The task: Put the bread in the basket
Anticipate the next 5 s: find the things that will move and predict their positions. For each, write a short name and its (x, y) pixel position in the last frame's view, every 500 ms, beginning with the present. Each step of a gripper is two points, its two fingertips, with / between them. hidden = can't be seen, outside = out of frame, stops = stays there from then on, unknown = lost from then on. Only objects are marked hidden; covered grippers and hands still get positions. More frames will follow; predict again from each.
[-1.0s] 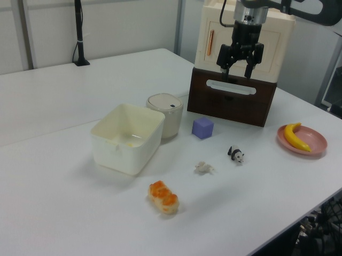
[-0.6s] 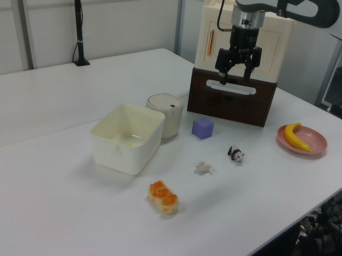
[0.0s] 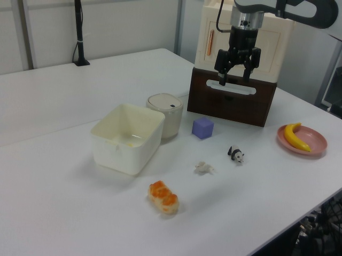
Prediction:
orange-topped bread: (163, 197) (163, 197) (163, 197) (163, 197) (164, 197) (164, 187) (169, 137) (169, 104) (181, 124) (202, 142) (201, 142)
gripper: (244, 82)/(223, 85) (234, 92)/(213, 96) (217, 112)/(200, 119) (183, 150)/(167, 159) (167, 183)/(151, 196) (164, 191)/(158, 198) (163, 129)/(158, 132) (175, 89)/(164, 89) (170, 101)/(146, 98) (171, 101)/(147, 99) (197, 104)/(174, 107)

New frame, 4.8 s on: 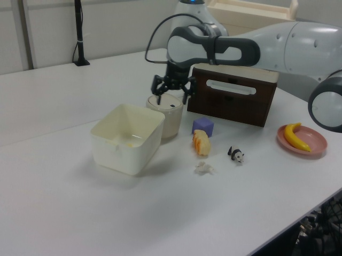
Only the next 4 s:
orange-topped bread: (201, 142) (201, 142) (201, 142) (203, 138) (196, 125) (162, 112) (130, 137) (116, 141) (116, 141)
gripper: (183, 104)/(160, 104) (209, 111)/(187, 114) (210, 134)/(190, 138) (207, 146)/(196, 148) (200, 126)/(198, 127) (162, 113)/(157, 113) (153, 116)/(129, 110) (190, 104)/(165, 106) (218, 96)/(194, 99)

